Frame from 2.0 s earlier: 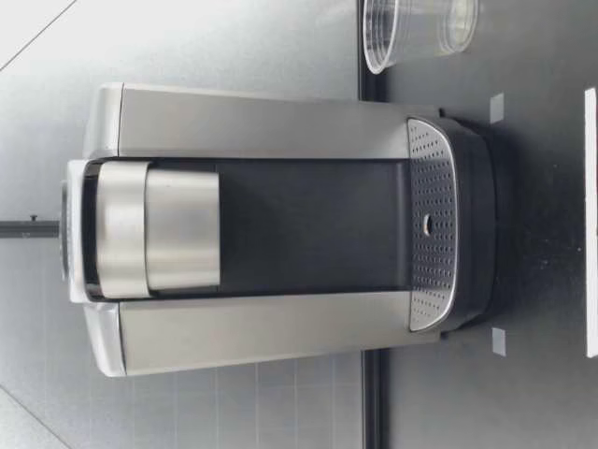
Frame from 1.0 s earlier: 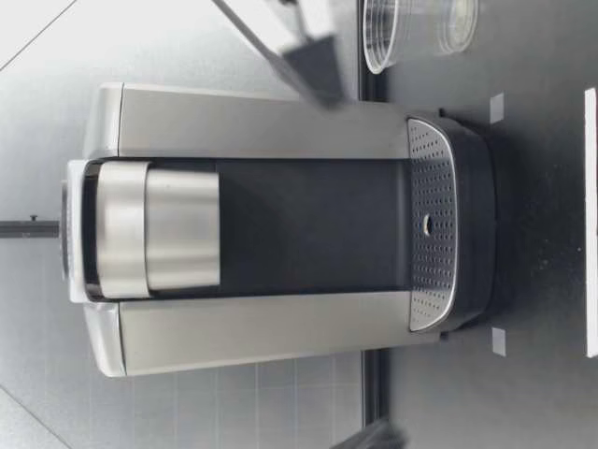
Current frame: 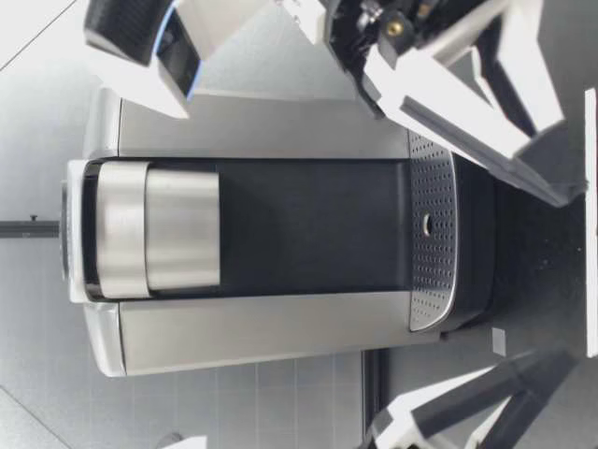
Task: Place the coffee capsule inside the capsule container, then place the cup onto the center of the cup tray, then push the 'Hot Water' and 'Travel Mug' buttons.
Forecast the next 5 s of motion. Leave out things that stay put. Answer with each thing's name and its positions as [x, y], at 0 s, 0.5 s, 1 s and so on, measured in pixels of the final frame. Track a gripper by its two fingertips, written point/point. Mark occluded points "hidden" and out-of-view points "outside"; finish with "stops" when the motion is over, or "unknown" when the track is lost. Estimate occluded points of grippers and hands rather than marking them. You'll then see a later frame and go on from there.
white coffee capsule: hidden hidden hidden hidden hidden hidden [554, 300] [549, 301] [548, 301] [548, 301] [538, 298]
silver coffee machine lid: [105, 230] [105, 230] [105, 230] [105, 230] [105, 230] [105, 230] [105, 230] [105, 230] [100, 230] [81, 230] [58, 230]
left gripper: [553, 352]/[570, 359] [569, 323]/[580, 332] [585, 295]/[590, 305] [592, 272]/[596, 286] [564, 273]/[594, 298] [536, 273]/[591, 310] [513, 273]/[588, 319] [507, 273]/[582, 317] [505, 273]/[579, 316] [505, 273]/[579, 316] [493, 270]/[567, 313]
right gripper: [561, 203]/[581, 189] [574, 217]/[587, 202] [587, 230]/[593, 216] [569, 238]/[570, 224] [425, 221]/[429, 212] [281, 204]/[289, 200] [161, 192]/[172, 192] [137, 197]/[147, 197] [97, 204]/[108, 204] [44, 206]/[51, 206] [0, 204]/[3, 204]

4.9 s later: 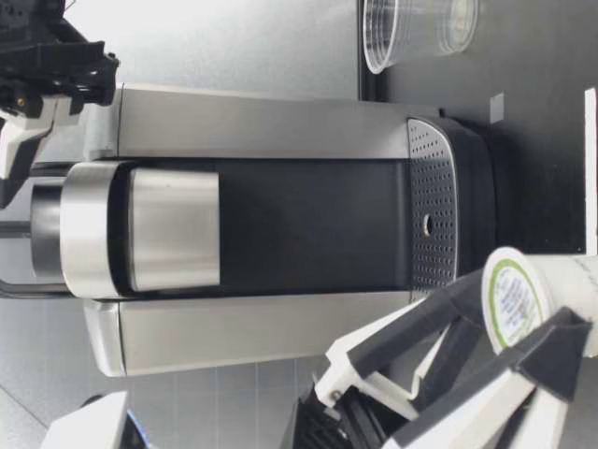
white coffee capsule: [548, 301] [497, 285] [447, 270] [343, 259] [87, 251] [18, 246] [45, 238] [70, 234] [78, 233] [82, 234] [83, 237]
silver coffee machine lid: [60, 230] [49, 230] [38, 230] [30, 230] stops
left gripper: [505, 273]/[579, 316] [446, 260]/[518, 299] [387, 246]/[457, 283] [274, 238]/[336, 274] [41, 241]/[84, 264] [0, 235]/[25, 253] [9, 226]/[59, 242] [29, 221]/[89, 237] [40, 217]/[102, 230] [41, 217]/[104, 234] [24, 249]/[79, 261]
right gripper: [0, 206]/[3, 206] [0, 199]/[2, 199] [0, 192]/[1, 192] [0, 187]/[0, 187] outside outside outside outside outside outside outside

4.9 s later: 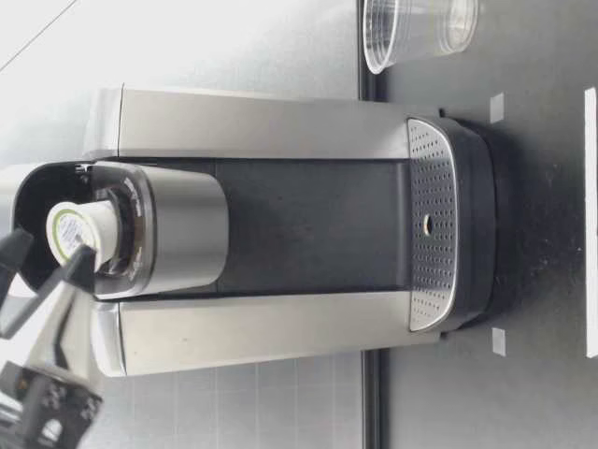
white coffee capsule: [83, 237] [83, 238] [83, 239] [83, 239] [102, 230] [102, 230] [102, 230] [102, 230] [106, 231] hidden hidden
silver coffee machine lid: [30, 230] [30, 230] [30, 230] [30, 230] [30, 230] [30, 230] [30, 230] [30, 230] [37, 231] [68, 230] [97, 230]
left gripper: [24, 234]/[88, 248] [24, 310]/[46, 314] [21, 272]/[36, 274] [50, 225]/[62, 229] [67, 217]/[79, 224] [77, 342]/[91, 346] [110, 366]/[125, 370] [143, 389]/[159, 394] [149, 394]/[165, 398] stops
right gripper: outside outside outside outside outside outside outside [45, 189]/[54, 187] [28, 198]/[38, 197] [15, 204]/[26, 203] [37, 200]/[47, 200]

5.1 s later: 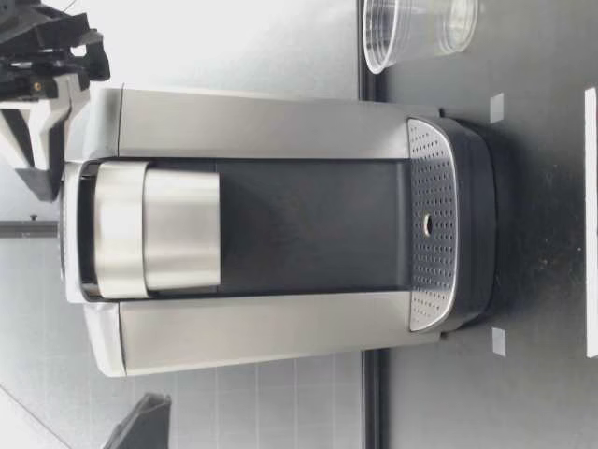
clear plastic cup: [420, 24] [420, 24] [420, 24] [420, 24] [420, 24] [420, 24] [421, 21] [390, 70] [360, 148] [365, 193] [366, 202]
left gripper: [149, 394]/[165, 398] [171, 385]/[187, 390] [193, 377]/[208, 382] [200, 375]/[215, 380] [203, 374]/[219, 379] [206, 375]/[221, 381] [211, 378]/[227, 383] [216, 380]/[232, 386] [220, 386]/[236, 393] [221, 400]/[237, 406] [219, 407]/[235, 413]
right gripper: [43, 199]/[53, 199] outside outside outside outside outside outside outside [326, 101]/[335, 91] [332, 149]/[341, 139] [333, 158]/[342, 149]

